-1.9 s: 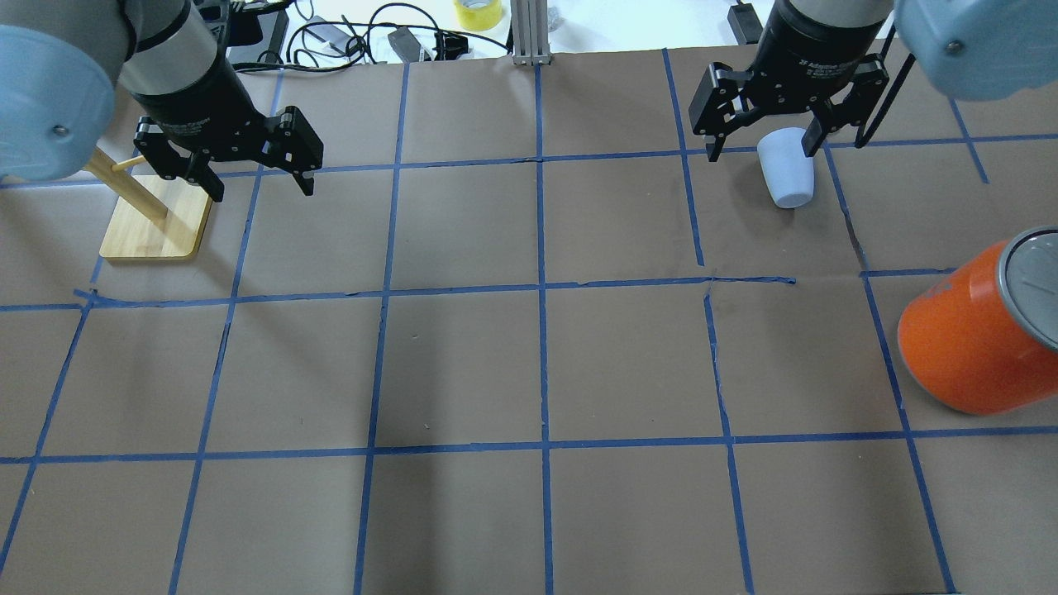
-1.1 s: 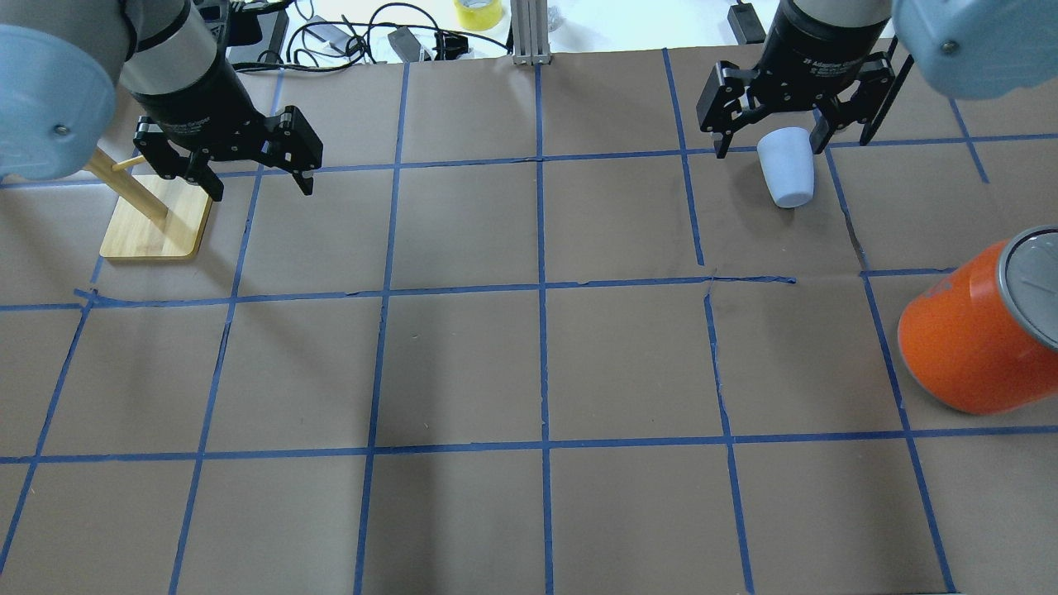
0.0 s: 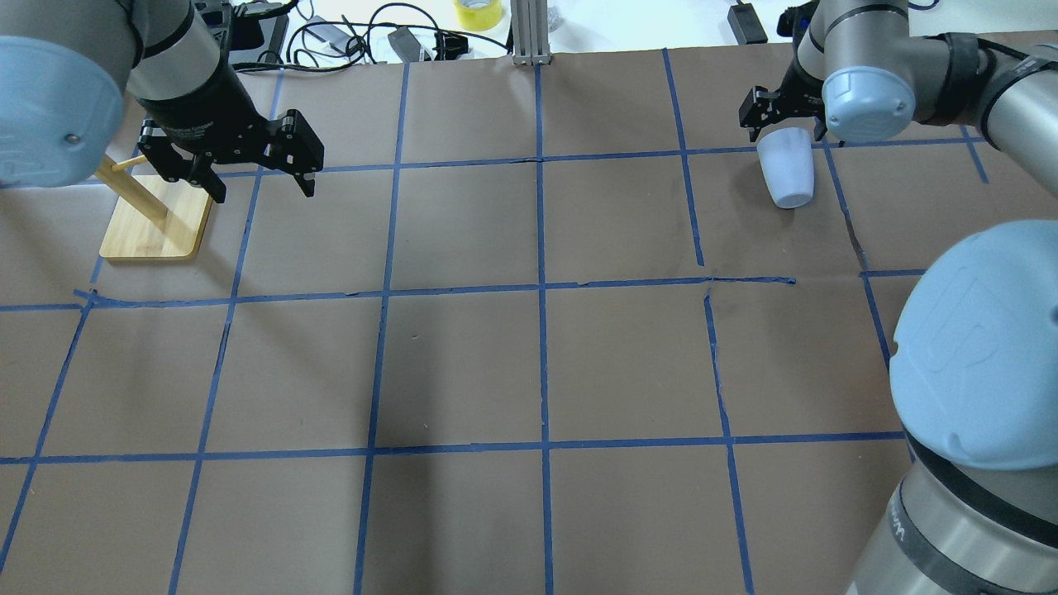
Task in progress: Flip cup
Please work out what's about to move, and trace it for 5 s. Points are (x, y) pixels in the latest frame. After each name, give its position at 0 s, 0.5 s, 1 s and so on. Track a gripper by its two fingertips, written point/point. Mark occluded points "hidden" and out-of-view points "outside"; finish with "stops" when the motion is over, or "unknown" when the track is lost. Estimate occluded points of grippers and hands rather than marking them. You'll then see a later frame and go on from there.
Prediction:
pale blue cup: (787, 167) (787, 167) (787, 166) (782, 159) (674, 154) (556, 210) (496, 255) stops
robot's left gripper: (227, 198)/(309, 191) (234, 202)/(313, 195) (226, 196)/(306, 188) (227, 195)/(307, 187) (214, 189)/(294, 180) (189, 182)/(270, 172) (187, 183)/(269, 172) (186, 182)/(267, 171) (191, 187)/(272, 176) (193, 190)/(274, 179) (217, 199)/(293, 187)
robot's right gripper: (756, 134)/(816, 133) (761, 148)/(818, 143) (756, 159)/(811, 153) (751, 144)/(800, 140) (641, 135)/(690, 124) (518, 212)/(559, 184) (469, 268)/(494, 227) (466, 274)/(480, 229) (474, 275)/(488, 230) (481, 261)/(497, 209) (542, 210)/(566, 157)

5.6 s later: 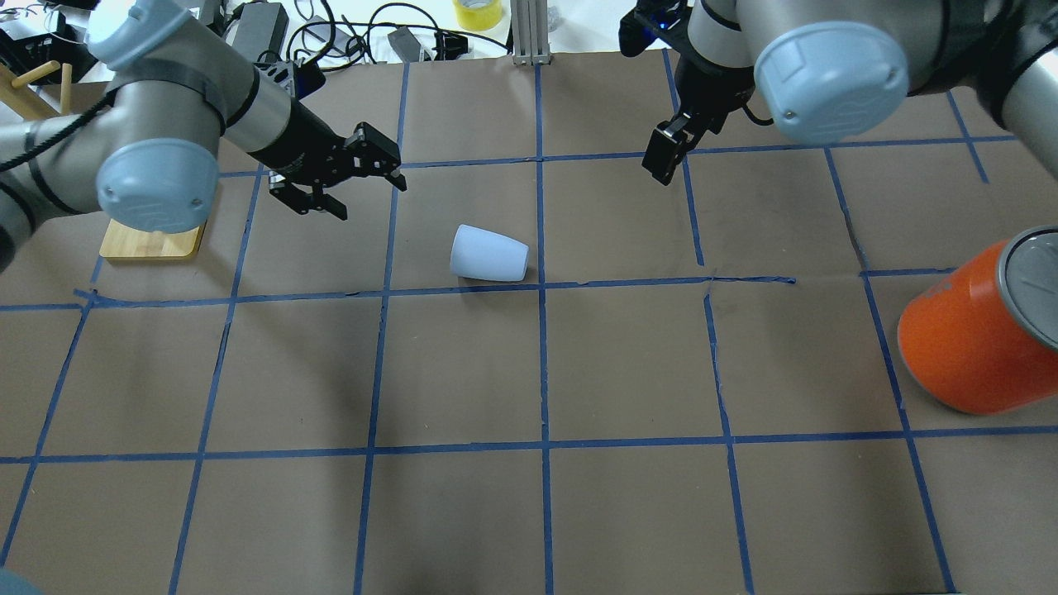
pale blue cup: (489, 255) (489, 255) (489, 255) (485, 255) (455, 237) (396, 194) (325, 167) (298, 169) (310, 189) (313, 197) (314, 198)
robot's left gripper: (349, 214)/(403, 187) (421, 231)/(469, 206) (450, 249)/(497, 226) (481, 246)/(503, 233) (480, 219)/(484, 216) (430, 190)/(433, 189) (344, 149)/(348, 149) (319, 164)/(322, 164) (331, 181)/(334, 181) (330, 187)/(336, 187) (298, 177)/(344, 177)
robot's right gripper: (662, 177)/(710, 131) (675, 161)/(747, 134) (716, 136)/(797, 122) (729, 144)/(811, 130) stops

